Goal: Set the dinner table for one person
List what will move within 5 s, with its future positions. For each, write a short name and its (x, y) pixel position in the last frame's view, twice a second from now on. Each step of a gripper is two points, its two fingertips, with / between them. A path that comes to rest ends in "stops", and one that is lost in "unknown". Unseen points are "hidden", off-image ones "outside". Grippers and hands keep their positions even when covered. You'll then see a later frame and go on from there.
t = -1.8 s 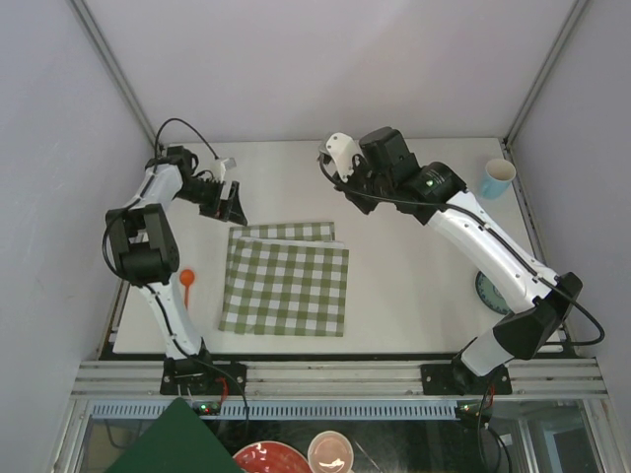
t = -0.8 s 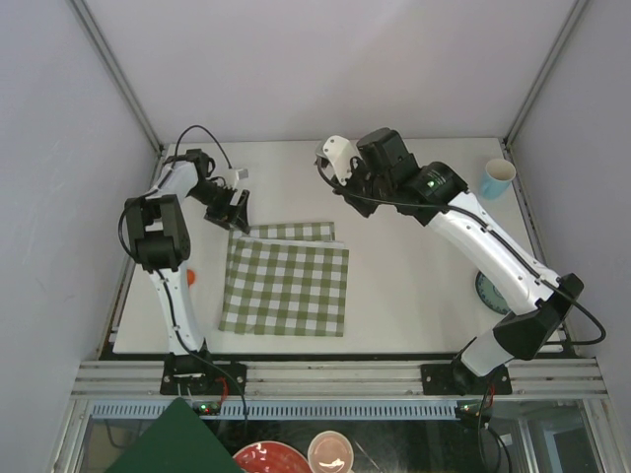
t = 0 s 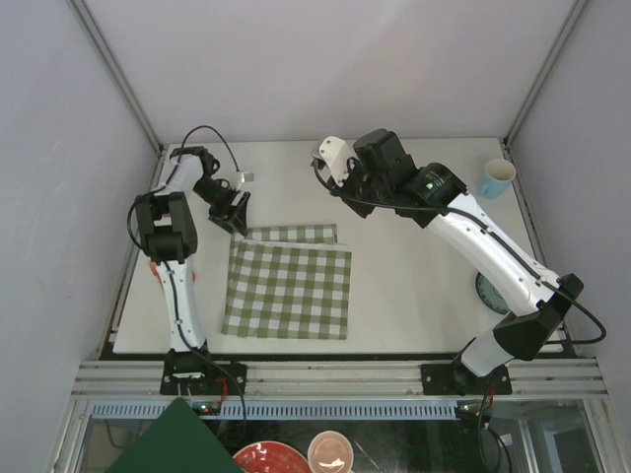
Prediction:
green checkered cloth: (288, 283) (292, 286) (296, 289) (286, 262) (273, 228) (270, 222) (263, 228) (255, 234) (251, 237) (249, 239) (247, 240)
robot's left gripper: (235, 233)/(248, 235) (244, 235)/(250, 236) (249, 235)/(249, 235) (251, 204)/(251, 204) (254, 171)/(254, 171) (251, 129)/(251, 129) (242, 112)/(242, 112) (204, 176)/(204, 176) (173, 218)/(173, 218) stops
robot's right gripper: (343, 200)/(344, 200) (344, 199)/(344, 199) (344, 201)/(344, 201) (341, 216)/(342, 215) (328, 251)/(332, 242) (326, 245)/(330, 238) (333, 235)/(337, 228) (339, 228)/(343, 221) (327, 217)/(332, 210) (303, 243)/(305, 240) (313, 270)/(321, 248)

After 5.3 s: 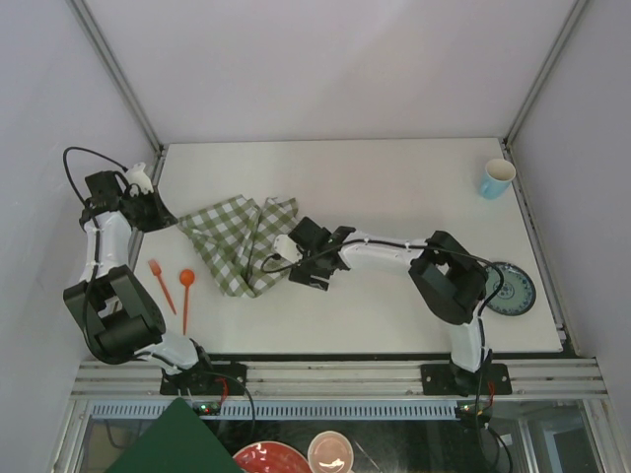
green checkered cloth: (247, 240) (248, 240) (248, 240) (248, 240) (250, 237) (264, 235) (277, 222) (278, 236) (290, 239) stops
robot's left gripper: (177, 220)/(177, 220) (177, 219)/(177, 219) (178, 219)/(178, 219) (176, 220)/(176, 220) (171, 215)/(171, 215) (166, 221)/(166, 221) (165, 230)/(165, 230) (168, 238)/(183, 239) (169, 231)/(183, 231) (221, 228)/(221, 228) (247, 255)/(247, 255)
robot's right gripper: (318, 282)/(323, 258) (307, 263)/(313, 240) (308, 261)/(313, 241) (311, 254)/(311, 254) (322, 242)/(322, 242) (356, 249)/(356, 249) (384, 238)/(384, 238) (381, 245)/(381, 245) (372, 264)/(383, 231) (353, 226)/(365, 205) (353, 245)/(353, 245)

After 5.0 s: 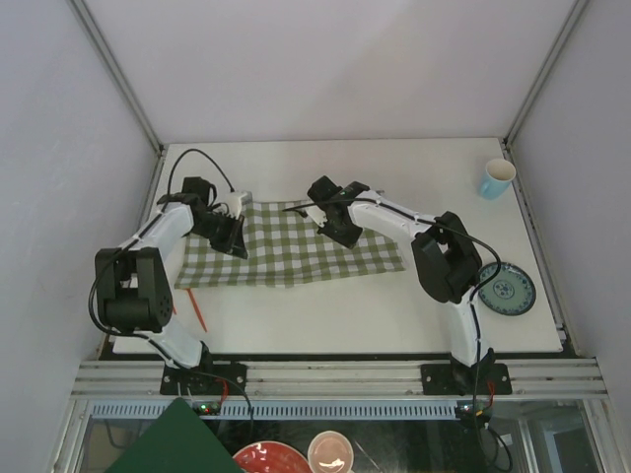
robot's left gripper: (247, 256)/(247, 256) (252, 286)/(252, 286) (248, 290)/(248, 290) (246, 296)/(246, 296) (238, 278)/(238, 278) (226, 293)/(226, 293) (227, 295)/(227, 295) (219, 275)/(219, 275) (199, 250)/(199, 250) (208, 248)/(208, 248) (202, 241)/(202, 241)
robot's right gripper: (352, 245)/(353, 245) (351, 264)/(351, 264) (353, 277)/(353, 277) (354, 282)/(354, 282) (359, 260)/(359, 260) (360, 233)/(360, 232) (364, 255)/(364, 255) (383, 271)/(383, 270) (393, 272)/(393, 272) (365, 218)/(365, 218) (358, 224)/(358, 224)

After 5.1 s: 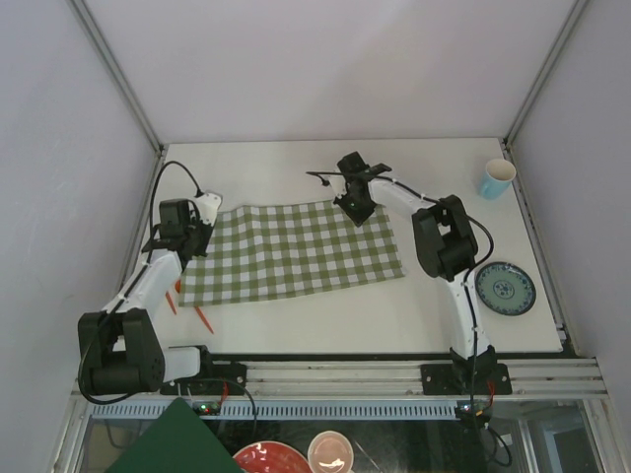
robot's left gripper: (202, 241)/(202, 241) (203, 243)/(203, 243) (203, 245)/(203, 245) (218, 241)/(218, 241) (250, 220)/(250, 220) (248, 230)/(248, 230) (254, 223)/(254, 223) (192, 219)/(199, 223) (185, 228)/(194, 230) stops
robot's right gripper: (359, 224)/(359, 224) (367, 223)/(371, 220) (366, 224)/(387, 209) (344, 205)/(365, 186) (360, 196)/(361, 196) (366, 184)/(366, 184) (367, 191)/(367, 191) (368, 202)/(368, 202) (367, 206)/(367, 206) stops

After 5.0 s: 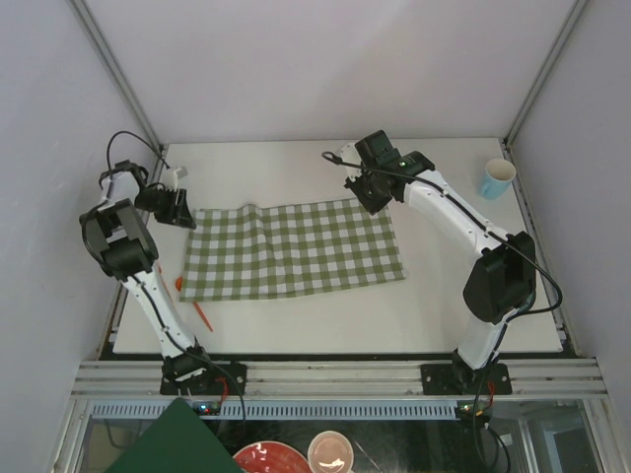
robot's left gripper: (189, 226)/(196, 227) (195, 231)/(198, 231) (191, 236)/(191, 236) (184, 239)/(184, 239) (185, 239)/(185, 239) (183, 238)/(183, 238) (184, 240)/(184, 240) (186, 240)/(186, 240) (229, 257)/(230, 258) (281, 251)/(286, 267) (320, 275)/(320, 295)
robot's right gripper: (367, 208)/(367, 208) (365, 209)/(365, 209) (364, 209)/(365, 209) (362, 215)/(362, 215) (360, 230)/(360, 230) (375, 242)/(382, 236) (400, 243)/(418, 234) (407, 266)/(424, 259) (408, 271)/(425, 264) (425, 243)/(445, 239) (455, 217)/(476, 216)

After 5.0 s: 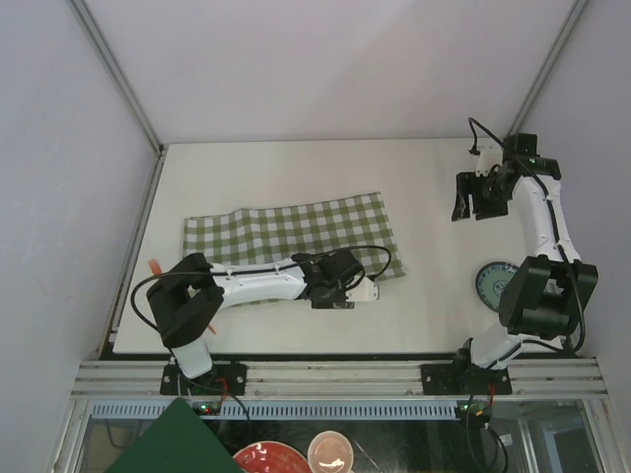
green checkered cloth: (288, 254) (288, 254) (291, 255) (300, 257) (305, 263) (310, 269) (314, 273) (314, 273) (314, 273) (316, 274) (325, 277)
robot's left gripper: (324, 278)/(325, 298) (333, 280)/(334, 296) (337, 285)/(337, 285) (354, 296)/(354, 296) (355, 310)/(355, 312) (305, 245)/(307, 251) (237, 242)/(242, 246) (205, 239)/(213, 242) (204, 230)/(211, 231) (209, 238)/(215, 238) (232, 242)/(235, 243)
robot's right gripper: (454, 218)/(475, 217) (451, 219)/(471, 218) (448, 220)/(468, 219) (452, 211)/(472, 209) (440, 211)/(459, 208) (428, 216)/(448, 211) (405, 224)/(423, 216) (403, 224)/(421, 215) (401, 225)/(420, 216) stops

